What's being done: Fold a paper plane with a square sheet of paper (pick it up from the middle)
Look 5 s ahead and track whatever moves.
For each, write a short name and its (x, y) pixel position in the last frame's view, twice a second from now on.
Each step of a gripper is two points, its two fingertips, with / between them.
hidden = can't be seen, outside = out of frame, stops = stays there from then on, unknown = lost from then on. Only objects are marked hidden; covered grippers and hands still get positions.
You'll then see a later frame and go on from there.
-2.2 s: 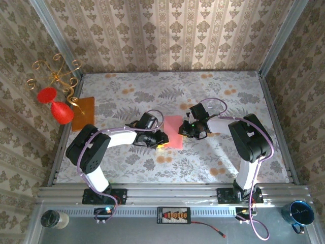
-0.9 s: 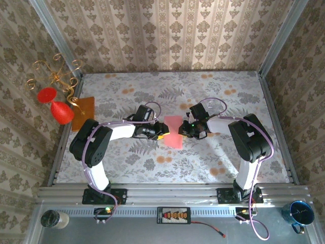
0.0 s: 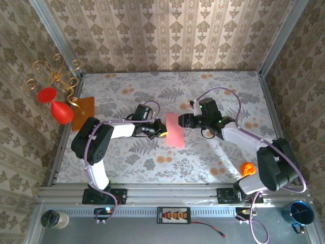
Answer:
pink folded paper: (175, 131) (174, 130) (172, 129) (171, 129) (171, 129) (170, 130) (167, 133) (165, 136) (166, 137) stops
robot's left gripper: (168, 132)/(168, 132) (165, 131)/(165, 131) (165, 130)/(165, 130) (165, 131)/(165, 131) (165, 131)/(165, 131) (165, 131)/(165, 131) (151, 128)/(153, 125) (163, 125)/(166, 124) (165, 132)/(168, 132) stops
robot's right gripper: (179, 119)/(188, 119) (173, 141)/(180, 134) (169, 149)/(174, 141) (168, 144)/(173, 136) (170, 140)/(173, 135) (169, 140)/(171, 137) (168, 142)/(169, 141) (168, 150)/(168, 150) (171, 148)/(172, 148) (175, 141)/(175, 141) (176, 143)/(177, 143)

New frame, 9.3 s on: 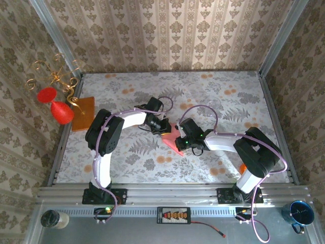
pink folded paper: (172, 137) (171, 137) (171, 136) (170, 136) (170, 136) (170, 136) (170, 136) (170, 135) (169, 134) (168, 132) (168, 131)
robot's left gripper: (169, 133)/(171, 133) (169, 133)/(171, 133) (157, 126)/(159, 125) (167, 134)/(168, 133) (171, 140)/(171, 139) (169, 142)/(170, 142) (169, 141)/(169, 141) (167, 143)/(168, 143) (167, 143)/(167, 143) (166, 138)/(166, 138) (165, 138)/(166, 138)
robot's right gripper: (178, 142)/(178, 142) (178, 143)/(179, 143) (176, 143)/(176, 142) (176, 142)/(176, 142) (175, 142)/(176, 142) (175, 142)/(176, 142) (175, 142)/(176, 142) (175, 142)/(175, 142) (173, 141)/(177, 141) (178, 134)/(182, 134) (172, 141)/(173, 141)

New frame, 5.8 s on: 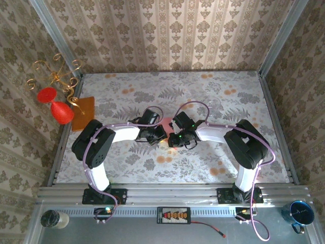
robot's left gripper: (165, 138)/(166, 138) (165, 138)/(166, 138) (165, 138)/(166, 138) (166, 138)/(166, 138) (165, 138)/(166, 138) (166, 138)/(167, 138) (166, 138)/(167, 138) (167, 138)/(168, 138) (170, 138)/(170, 138) (164, 136)/(164, 135) (150, 127)/(150, 127)
robot's right gripper: (170, 144)/(171, 144) (171, 144)/(172, 144) (170, 144)/(171, 144) (170, 143)/(171, 143) (172, 144)/(172, 144) (178, 150)/(179, 150) (172, 142)/(173, 142) stops

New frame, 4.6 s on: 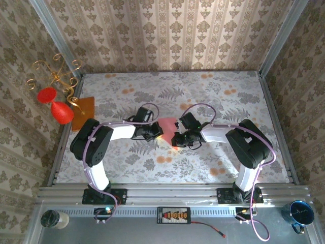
robot's left gripper: (162, 134)/(162, 134) (150, 126)/(150, 126) (162, 132)/(163, 132) (161, 134)/(162, 134) (161, 134)/(162, 134) (156, 125)/(162, 122) (148, 133)/(155, 127) (146, 135)/(158, 126) (150, 136)/(161, 127) (155, 135)/(161, 130) (158, 134)/(162, 130)
robot's right gripper: (174, 145)/(175, 145) (174, 144)/(174, 144) (173, 141)/(173, 141) (175, 142)/(175, 142) (180, 147)/(181, 147) (176, 137)/(179, 137) (174, 134)/(177, 135) (169, 134)/(172, 135) (172, 137)/(174, 137) stops

